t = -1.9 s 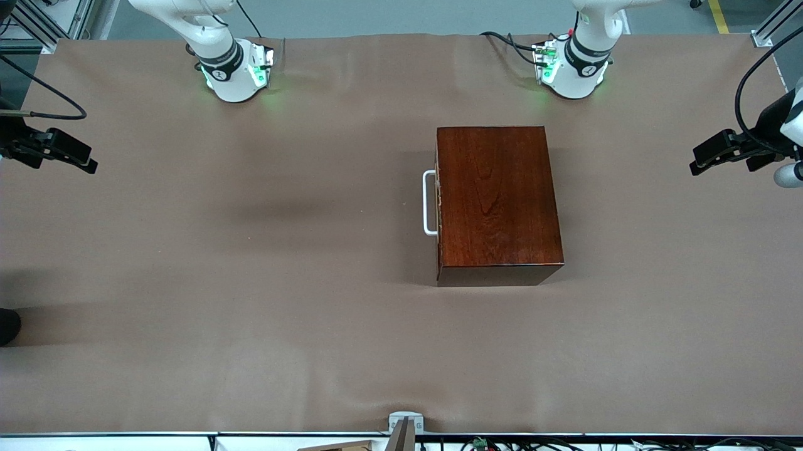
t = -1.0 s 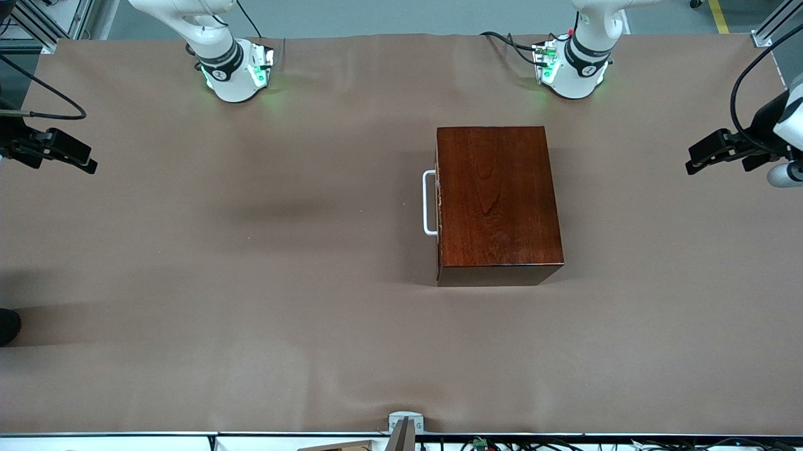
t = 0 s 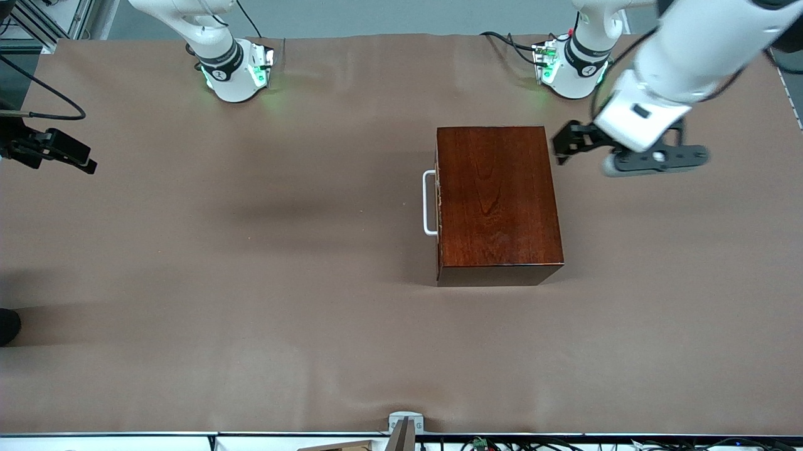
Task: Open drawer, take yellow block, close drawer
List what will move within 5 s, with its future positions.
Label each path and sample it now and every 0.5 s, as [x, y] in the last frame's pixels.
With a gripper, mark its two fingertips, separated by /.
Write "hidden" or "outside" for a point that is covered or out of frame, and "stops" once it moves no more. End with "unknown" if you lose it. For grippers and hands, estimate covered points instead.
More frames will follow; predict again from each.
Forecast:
wooden drawer with white handle: [491, 204] [491, 204] [491, 204] [491, 204] [491, 204] [491, 204] [490, 204] [482, 204] [470, 204] [461, 204] [452, 204]
robot's left gripper: [559, 161]/[609, 157] [459, 157]/[506, 154] [381, 165]/[424, 163] [383, 194]/[420, 193] [387, 199]/[423, 198] [391, 200]/[426, 199] [391, 202]/[425, 201] [377, 207]/[412, 205] [369, 207]/[404, 203] [363, 205]/[398, 203] [353, 203]/[388, 203]
robot's right gripper: [42, 164]/[93, 169] [43, 165]/[93, 170] [43, 165]/[94, 170] [43, 166]/[94, 170] [43, 166]/[94, 171] [43, 166]/[93, 171] [47, 179]/[97, 183] [49, 181]/[100, 185] [61, 187]/[111, 191] [65, 190]/[114, 192] [85, 200]/[134, 201]

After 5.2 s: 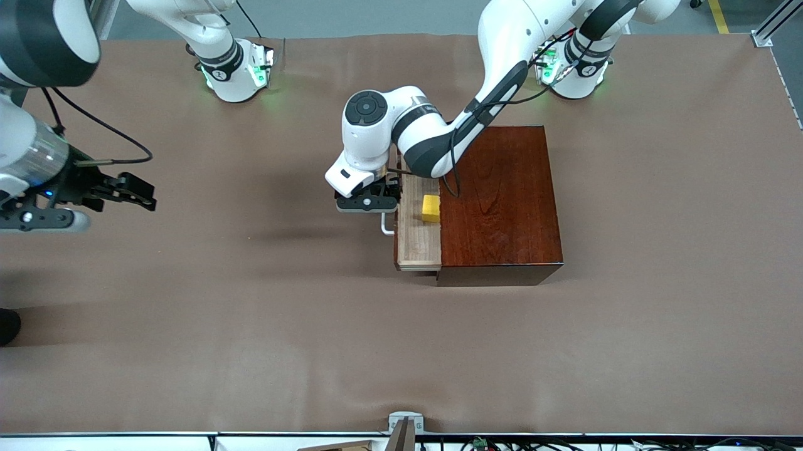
wooden drawer with white handle: [449, 204] [438, 204] [429, 204] stops
yellow block: [432, 208] [421, 208] [413, 208] stops
robot's left gripper: [349, 203]/[384, 203] [337, 202]/[373, 203] [327, 199]/[363, 201] [324, 199]/[360, 200] [331, 200]/[368, 197] [351, 194]/[390, 189] [466, 186]/[513, 175] [579, 195]/[628, 186] [645, 190]/[696, 184] [676, 188]/[728, 186] [676, 194]/[729, 195]
robot's right gripper: [103, 206]/[151, 206] [109, 217]/[157, 216] [144, 245]/[190, 242] [153, 251]/[198, 247] [181, 254]/[225, 238] [198, 252]/[239, 232] [257, 238]/[291, 209] [347, 225]/[371, 192] [396, 227]/[406, 194] [407, 229]/[409, 197] [407, 230]/[408, 198]

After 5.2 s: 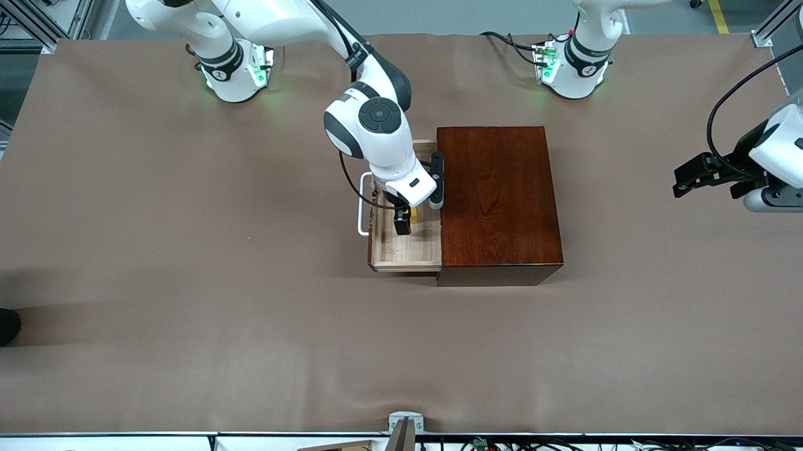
yellow block: [409, 208] [409, 209] [409, 211] [407, 214] [405, 218] [349, 228] [270, 242] [194, 253] [178, 254] [177, 265] [177, 276]
robot's left gripper: [677, 193]/[730, 194] [676, 193]/[729, 194] [673, 193]/[726, 194] [672, 193]/[725, 194] [672, 193]/[725, 194] [670, 193]/[723, 195] [651, 190]/[703, 194] [607, 182]/[659, 189] [468, 119]/[516, 135] [366, 102]/[391, 136] [347, 162]/[356, 197]
robot's right gripper: [406, 230]/[408, 199] [400, 227]/[402, 195] [402, 225]/[403, 194] [410, 221]/[410, 203] [408, 230]/[412, 210] [366, 229]/[381, 210] [261, 247]/[282, 231] [182, 260]/[205, 251] [169, 253]/[191, 253] [166, 265]/[186, 267] [172, 275]/[191, 278]

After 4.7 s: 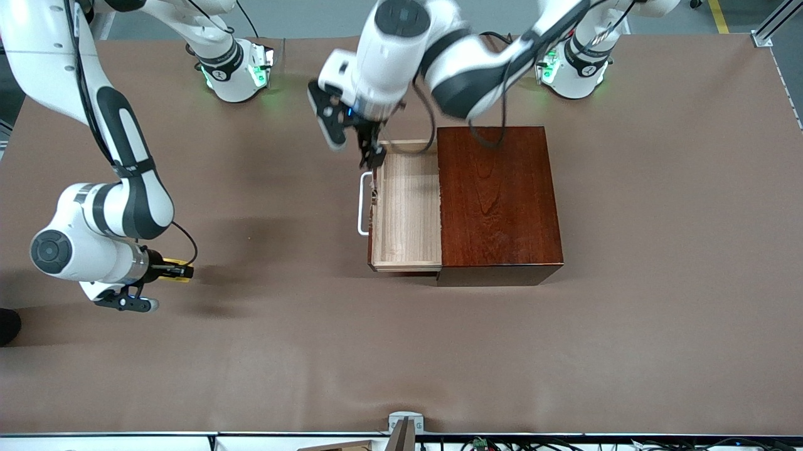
wooden drawer with white handle: [425, 204] [425, 204] [426, 204] [444, 204] [477, 204] [490, 204] stops
robot's left gripper: [346, 129]/[362, 166] [351, 179]/[357, 212] [361, 183]/[364, 216] [382, 184]/[383, 217] [414, 182]/[418, 215] [430, 181]/[435, 214] [419, 185]/[429, 216] [414, 179]/[446, 203] [563, 187]/[616, 194] [649, 192]/[702, 186] [684, 184]/[733, 176]
robot's right gripper: [170, 270]/[189, 272] [170, 280]/[188, 283] [171, 283]/[189, 286] [163, 281]/[195, 286] [138, 262]/[174, 265] [96, 213]/[139, 216] [57, 175]/[106, 178] [47, 171]/[96, 174] [56, 172]/[106, 173] [71, 174]/[121, 174] [66, 175]/[116, 175]

